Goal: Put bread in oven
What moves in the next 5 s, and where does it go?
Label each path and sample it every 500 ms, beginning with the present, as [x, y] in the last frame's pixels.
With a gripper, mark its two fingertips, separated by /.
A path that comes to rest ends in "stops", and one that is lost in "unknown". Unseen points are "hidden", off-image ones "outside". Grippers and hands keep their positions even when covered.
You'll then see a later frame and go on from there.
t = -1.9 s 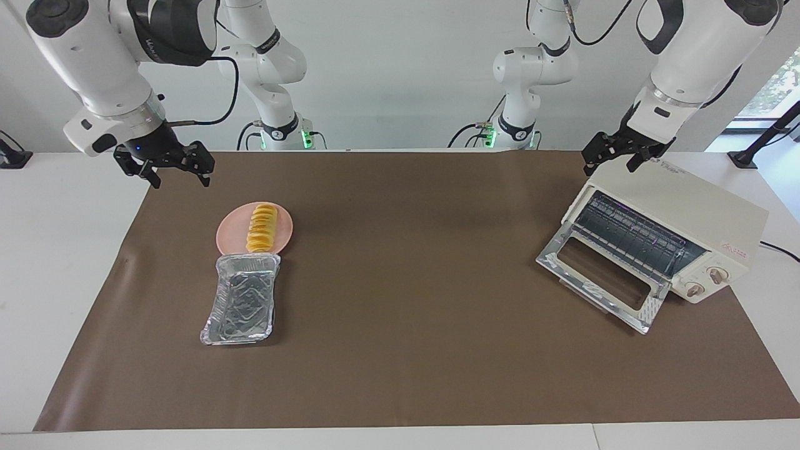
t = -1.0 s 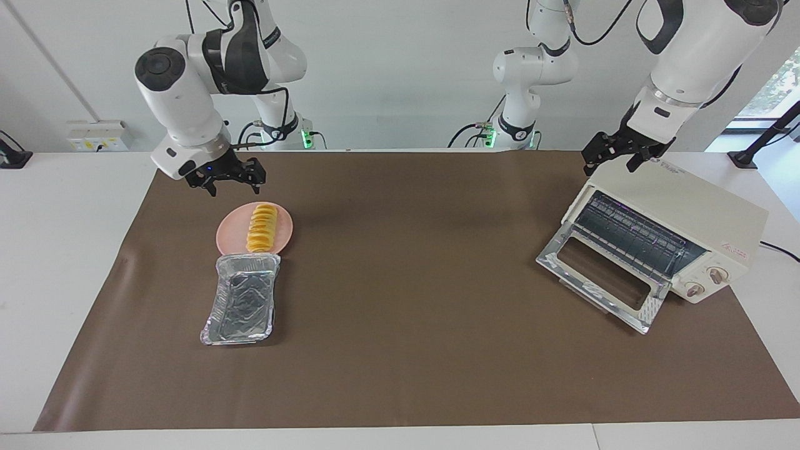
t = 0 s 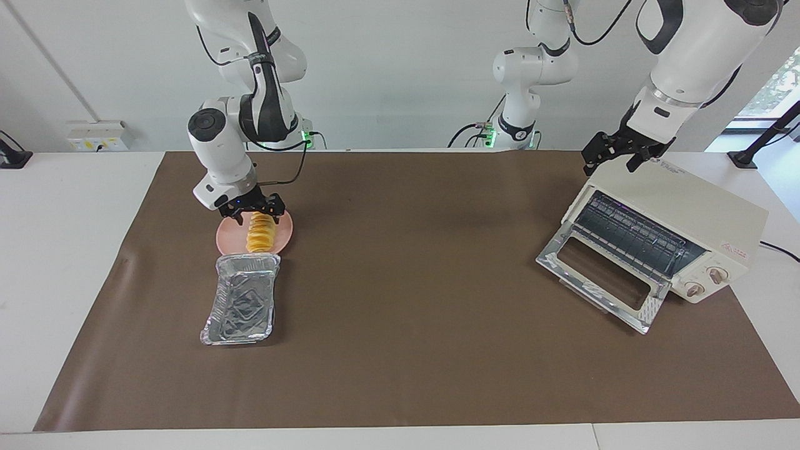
yellow ridged bread loaf: [261, 229] [261, 229] [259, 228] [258, 216] [241, 219] [227, 244] [239, 293] [242, 296] stops
robot's right gripper: [242, 222]/[276, 221] [248, 225]/[280, 225] [252, 228]/[266, 228] [257, 210]/[263, 210] [238, 214]/[247, 214] [212, 268]/[222, 267] [232, 289]/[242, 288] [233, 291]/[248, 290] [217, 290]/[253, 288] [189, 290]/[226, 286] [189, 291]/[225, 289]

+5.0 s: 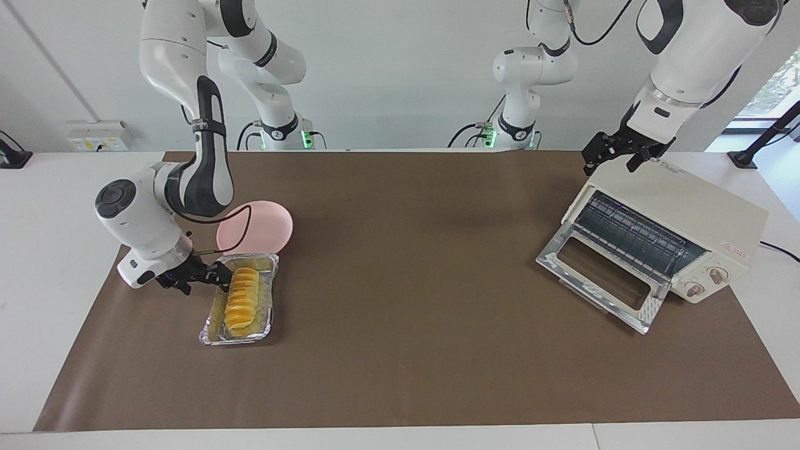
yellow ridged bread loaf: [242, 299] [242, 299] [236, 299] [265, 302] [342, 297] [404, 298] [424, 301] stops
aluminium foil tray: [241, 299] [241, 299] [235, 299] [266, 302] [346, 297] [412, 297] [432, 300] stops
robot's left gripper: [591, 172]/[631, 168] [591, 172]/[631, 168] [591, 172]/[631, 168] [591, 172]/[631, 168] [591, 172]/[631, 168] [591, 172]/[631, 168] [591, 172]/[631, 168] [591, 172]/[631, 168] [590, 172]/[630, 168] [579, 172]/[620, 169] [496, 225]/[537, 221]
robot's right gripper: [190, 292]/[226, 289] [202, 292]/[222, 291] [213, 293]/[214, 293] [232, 294]/[233, 294] [329, 282]/[329, 282] [390, 295]/[390, 295] [406, 289]/[408, 289] [389, 289]/[412, 287] [324, 278]/[365, 274] [221, 212]/[265, 210] [172, 183]/[216, 185]

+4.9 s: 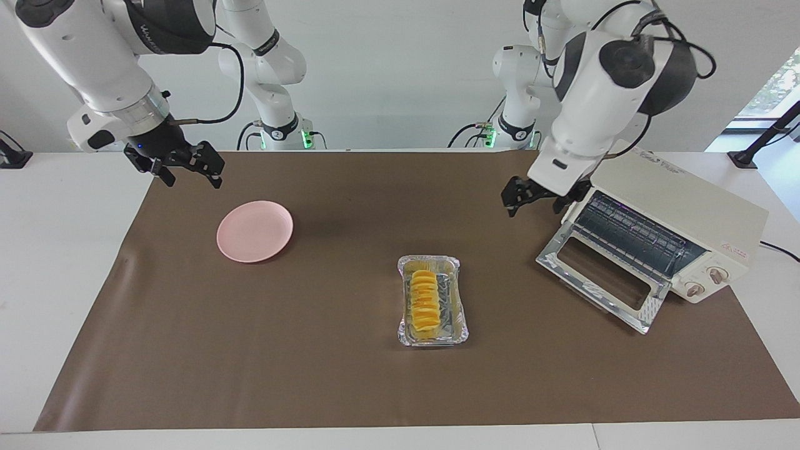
yellow ridged bread loaf: [425, 301] [425, 301] [425, 301] [425, 301] [425, 301] [426, 300] [441, 297] [496, 291] [571, 280] [610, 269] [615, 261]
aluminium foil tray: [432, 301] [432, 301] [432, 301] [432, 301] [433, 301] [434, 300] [449, 297] [505, 290] [578, 275] [616, 265] [620, 256]
robot's left gripper: [519, 209]/[561, 206] [414, 270]/[453, 265] [390, 289]/[427, 285] [378, 291]/[414, 286] [380, 294]/[410, 288] [395, 295]/[401, 294] [419, 292]/[419, 292] [493, 289]/[494, 289] [573, 282]/[573, 282] [594, 278]/[594, 277] [596, 271]/[596, 270]

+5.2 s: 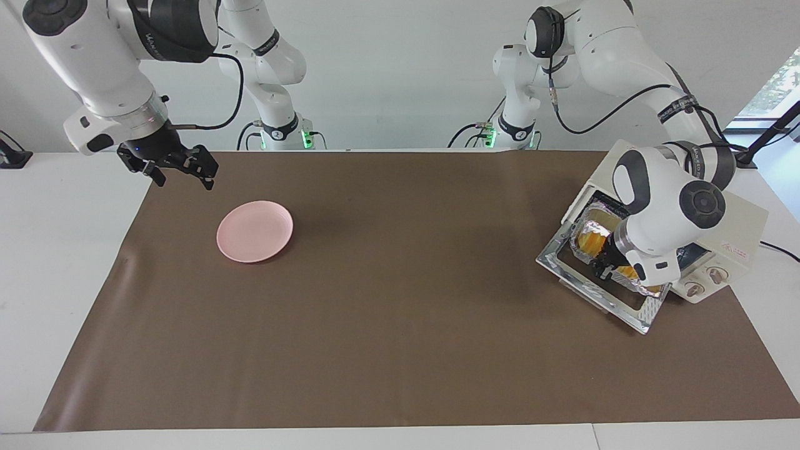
yellow ridged bread loaf: [615, 257] [622, 250] [630, 246] stops
aluminium foil tray: [620, 252] [627, 246] [635, 244] stops
robot's left gripper: [595, 266]/[595, 266] [603, 259]/[603, 259] [615, 256]/[616, 256] [621, 255]/[621, 254] [618, 255]/[619, 254] [618, 255]/[619, 253] [619, 264]/[631, 242] [619, 268]/[636, 239] [616, 262]/[640, 235] [617, 218]/[652, 202] [602, 174]/[639, 166]

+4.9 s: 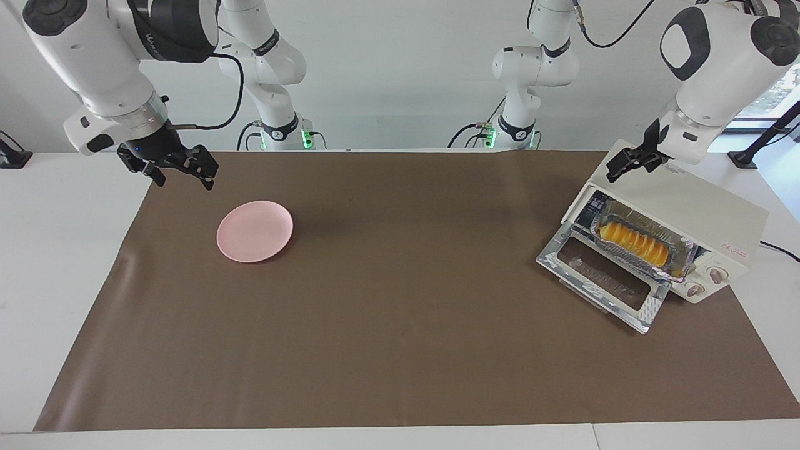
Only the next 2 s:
robot's left gripper: [614, 179]/[649, 169] [605, 177]/[642, 171] [597, 179]/[636, 177] stops

